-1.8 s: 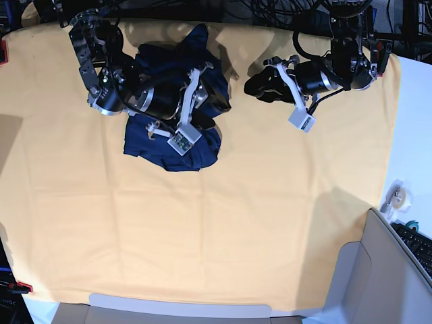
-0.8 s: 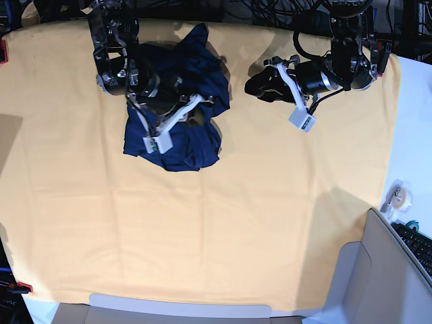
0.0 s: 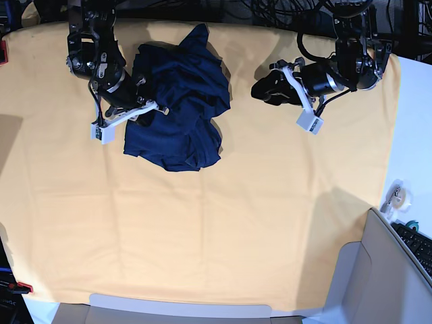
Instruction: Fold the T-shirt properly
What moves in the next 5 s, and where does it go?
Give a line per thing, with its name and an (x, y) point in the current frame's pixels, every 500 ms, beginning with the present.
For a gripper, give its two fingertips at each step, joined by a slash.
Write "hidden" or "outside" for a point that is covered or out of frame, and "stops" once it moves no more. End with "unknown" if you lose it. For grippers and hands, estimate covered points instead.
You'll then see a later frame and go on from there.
navy blue T-shirt: (177, 105) (181, 105) (182, 105) (182, 105) (184, 105) (187, 104) stops
robot's left gripper: (263, 97)/(253, 91) (267, 97)/(257, 91) (270, 97)/(260, 91) (270, 97)/(260, 91) (270, 96)/(260, 90) (270, 95)/(260, 90) (262, 82)/(251, 76) (244, 78)/(234, 76) (223, 88)/(214, 85) (219, 80)/(207, 75) (245, 83)/(233, 78)
robot's right gripper: (155, 115)/(155, 115) (218, 102)/(218, 102) (151, 146)/(148, 144) (113, 149)/(108, 141) (143, 146)/(138, 138) (170, 142)/(163, 135) (160, 142)/(158, 140) stops

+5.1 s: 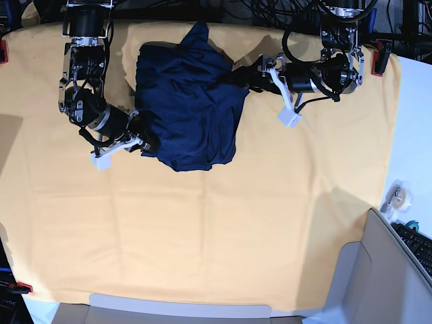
navy blue T-shirt: (189, 103) (188, 103) (186, 103) (187, 106) (192, 114) (194, 120) (192, 125) stops
robot's left gripper: (245, 83)/(232, 78) (237, 81)/(225, 78) (221, 76)/(208, 71) (212, 63)/(210, 62) (250, 112)/(248, 111) (229, 125)/(228, 124) (231, 147)/(229, 145) (252, 158)/(242, 146) (273, 149)/(265, 142) (202, 122)/(201, 121) (206, 107)/(206, 106)
robot's right gripper: (160, 142)/(158, 141) (159, 142)/(157, 141) (158, 145)/(156, 143) (158, 148)/(156, 147) (146, 134)/(144, 133) (144, 96)/(141, 95) (146, 89)/(143, 89) (149, 101)/(139, 99) (120, 131)/(109, 127) (147, 140)/(147, 140) (160, 134)/(160, 134)

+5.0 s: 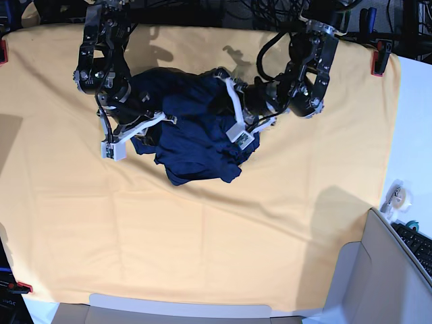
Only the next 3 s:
navy blue T-shirt: (192, 124) (195, 118) (197, 115) stops
robot's left gripper: (206, 107)/(206, 106) (239, 85)/(238, 85) (239, 98)/(239, 98) (318, 92)/(317, 92) (361, 22)/(360, 22) outside outside
robot's right gripper: (160, 134)/(160, 134) (156, 131)/(156, 131) (130, 143)/(130, 143) (94, 101)/(94, 101) outside outside outside

